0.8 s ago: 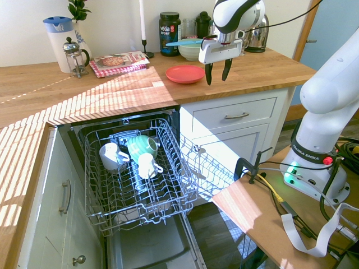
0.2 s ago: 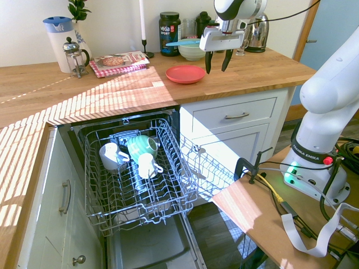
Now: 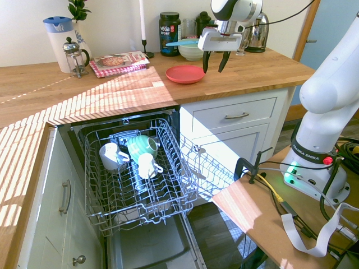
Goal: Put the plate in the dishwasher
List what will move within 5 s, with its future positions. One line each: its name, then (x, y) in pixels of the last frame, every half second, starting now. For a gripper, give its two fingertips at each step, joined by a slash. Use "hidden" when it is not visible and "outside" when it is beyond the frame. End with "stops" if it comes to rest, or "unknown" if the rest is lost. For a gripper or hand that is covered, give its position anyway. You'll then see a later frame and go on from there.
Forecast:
red plate: (185, 74) (185, 74) (185, 74) (185, 74) (184, 74) (180, 75) (175, 72) (168, 64) (149, 80) (124, 115) (126, 143)
gripper: (220, 70)/(206, 71) (213, 80)/(199, 77) (213, 78)/(199, 75) (207, 77)/(193, 74) (206, 78)/(192, 75) (202, 79)/(193, 77) (197, 79)/(194, 78) (198, 60)/(198, 60) (162, 42)/(162, 42) (129, 88)/(129, 88) (118, 118)/(118, 118)

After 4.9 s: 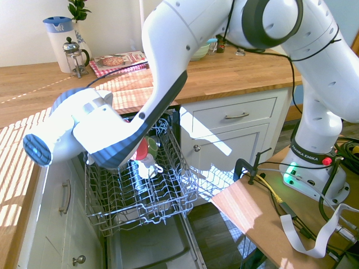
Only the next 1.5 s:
red plate: (127, 141) (125, 153) (123, 165) (121, 177)
gripper: (118, 115)/(118, 115) (109, 137)/(109, 137) (104, 161)/(104, 161) (106, 157)/(106, 159)

